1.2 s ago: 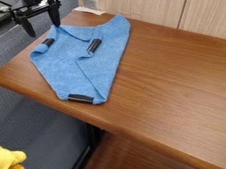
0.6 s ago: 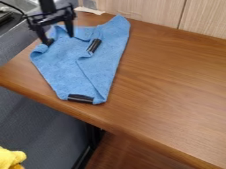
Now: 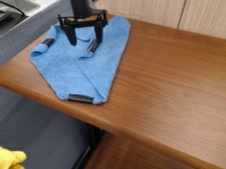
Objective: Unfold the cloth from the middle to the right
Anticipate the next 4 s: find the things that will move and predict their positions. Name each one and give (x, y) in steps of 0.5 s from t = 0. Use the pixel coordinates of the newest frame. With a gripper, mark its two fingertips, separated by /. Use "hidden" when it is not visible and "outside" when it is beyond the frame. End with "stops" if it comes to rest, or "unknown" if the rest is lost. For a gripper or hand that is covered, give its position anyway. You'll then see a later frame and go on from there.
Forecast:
blue cloth with black tape: (83, 58) (83, 58) (83, 58) (82, 58) (84, 58) (88, 59) (93, 60) (96, 61) (96, 61)
black robot gripper: (74, 45)/(99, 42) (76, 51)/(99, 50) (80, 50)/(97, 50) (84, 49)/(94, 49) (94, 51)/(102, 50) (112, 56)/(124, 55) (131, 61)/(147, 59) (145, 66)/(167, 64) (144, 68)/(172, 66)

